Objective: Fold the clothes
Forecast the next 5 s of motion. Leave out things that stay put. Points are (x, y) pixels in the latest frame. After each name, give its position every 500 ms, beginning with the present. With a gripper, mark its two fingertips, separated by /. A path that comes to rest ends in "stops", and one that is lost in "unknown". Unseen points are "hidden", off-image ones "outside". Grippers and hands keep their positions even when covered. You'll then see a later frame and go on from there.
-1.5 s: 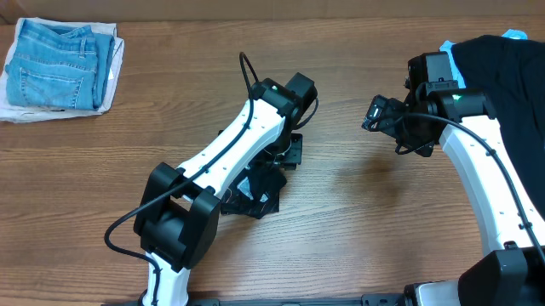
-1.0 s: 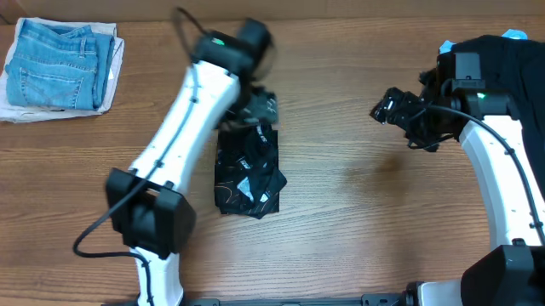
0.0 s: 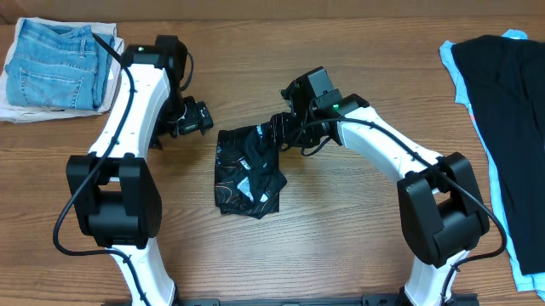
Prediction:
robot's right gripper: (264, 139)/(282, 140) (275, 144)/(275, 144) (289, 140)/(318, 144) (282, 135)/(313, 141) (248, 183)/(276, 185) (247, 182)/(272, 185) (270, 187)/(271, 187) (284, 204)/(304, 206) (272, 189)/(295, 191) (244, 164)/(244, 164) (258, 146)/(259, 146)

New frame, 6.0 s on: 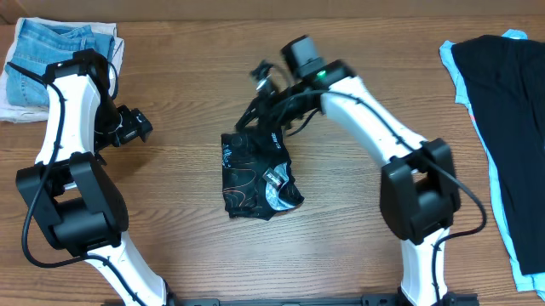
robot's left gripper: (107, 164)/(143, 141) (107, 165)/(144, 142) (108, 165)/(145, 142) (108, 165)/(145, 142) (108, 165)/(145, 142) (108, 165)/(145, 142) (109, 165)/(145, 143) (116, 163)/(152, 140) (145, 149)/(180, 130) (208, 136)/(244, 133) (220, 148)/(251, 150)
robot's right gripper: (237, 131)/(238, 131) (223, 163)/(226, 163) (238, 149)/(241, 150) (238, 150)/(243, 152) (236, 190)/(241, 191) (236, 177)/(246, 181) (245, 203)/(262, 209) (247, 196)/(263, 205) (287, 125)/(322, 140) (391, 95)/(423, 124) (431, 95)/(458, 128)

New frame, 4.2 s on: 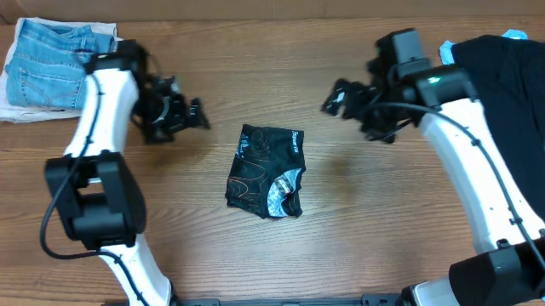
black patterned garment with light blue patch: (266, 171) (266, 171) (266, 171) (266, 171) (267, 171) (267, 166) (241, 128) (199, 101) (153, 83) (129, 66) (104, 49)
robot's left gripper: (178, 138)/(212, 127) (216, 137)/(251, 136) (226, 155)/(255, 158) (234, 162)/(258, 163) (238, 159)/(262, 158) (255, 160)/(256, 160) (233, 125)/(234, 125) (168, 97)/(168, 97) (119, 78)/(120, 78) (95, 43)/(96, 42) (68, 43)/(69, 42)
robot's right gripper: (328, 108)/(366, 126) (424, 96)/(452, 129) (430, 96)/(457, 128) (428, 97)/(455, 129) (428, 98)/(455, 130) (427, 99)/(455, 131) (426, 103)/(454, 135) (423, 113)/(451, 146) (422, 117)/(450, 151) (421, 120)/(449, 154) (420, 122)/(448, 156)

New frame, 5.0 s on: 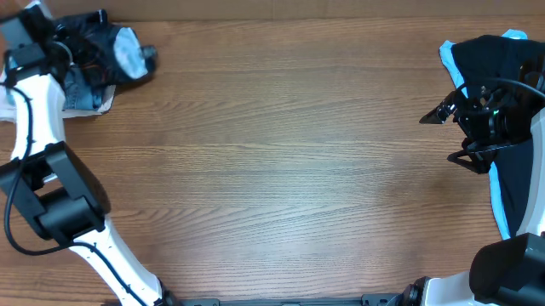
black patterned garment with light blue patch: (104, 49) (89, 57) (75, 65) (66, 70) stops
robot's left gripper: (68, 43)/(69, 42) (23, 64)/(26, 62) (13, 96)/(36, 75) outside/(21, 49) (56, 55)/(56, 55) (67, 67)/(68, 67) (51, 58)/(54, 56) (31, 53)/(57, 26) (34, 24)/outside (30, 29)/(30, 29) (40, 63)/(41, 63)

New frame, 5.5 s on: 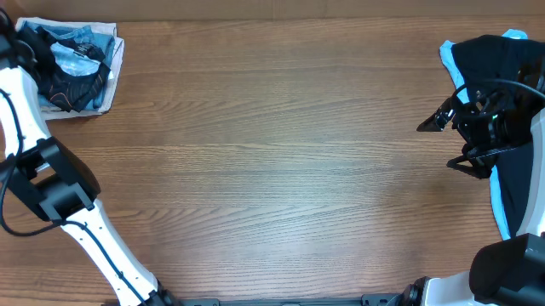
robot's left gripper: (23, 43)/(23, 42) (55, 21)/(55, 21) (92, 64)/(92, 64) (54, 23)/(54, 23) (25, 49)/(25, 49) (10, 82)/(37, 57) outside outside (34, 97)/(89, 84) (104, 214)/(181, 227) (163, 244)/(217, 295)
robot's right gripper: (418, 130)/(448, 163) (417, 130)/(448, 162) (417, 131)/(448, 161) (417, 132)/(448, 162) (417, 132)/(448, 162) (416, 134)/(448, 165) (418, 132)/(449, 162) (430, 141)/(468, 164) (426, 206)/(475, 216) (419, 235)/(472, 238) (398, 271)/(444, 248)

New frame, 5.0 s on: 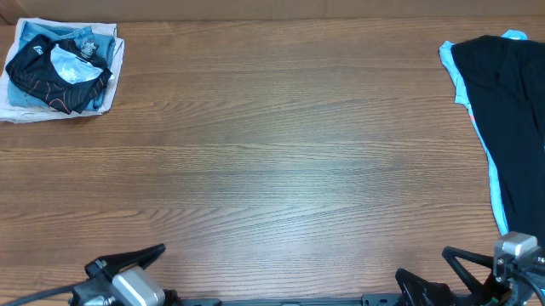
robot's left gripper: (163, 244)/(217, 295) (142, 227)/(202, 271) stops
robot's right gripper: (398, 271)/(444, 248) (431, 228)/(492, 208) (427, 240)/(486, 226) (425, 247)/(483, 236) (412, 212)/(467, 204) (389, 185)/(438, 174) (380, 175)/(426, 162) (388, 170)/(436, 159) (387, 173)/(432, 169) stops

